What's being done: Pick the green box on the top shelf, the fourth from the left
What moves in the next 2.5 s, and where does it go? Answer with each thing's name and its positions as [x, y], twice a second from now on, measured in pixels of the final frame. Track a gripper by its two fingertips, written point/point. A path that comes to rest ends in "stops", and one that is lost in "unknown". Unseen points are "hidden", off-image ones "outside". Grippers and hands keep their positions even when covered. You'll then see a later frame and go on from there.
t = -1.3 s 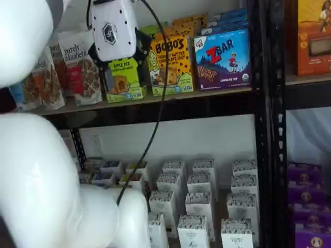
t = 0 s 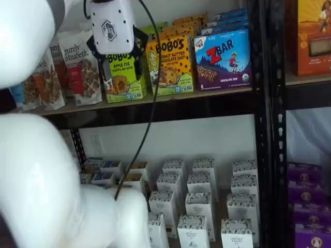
white gripper with black fingers: [108, 81]/[139, 80] [108, 74]/[138, 72] [107, 70]/[136, 69] [110, 64]/[138, 62] [111, 57]/[138, 55] [109, 55]/[136, 53]

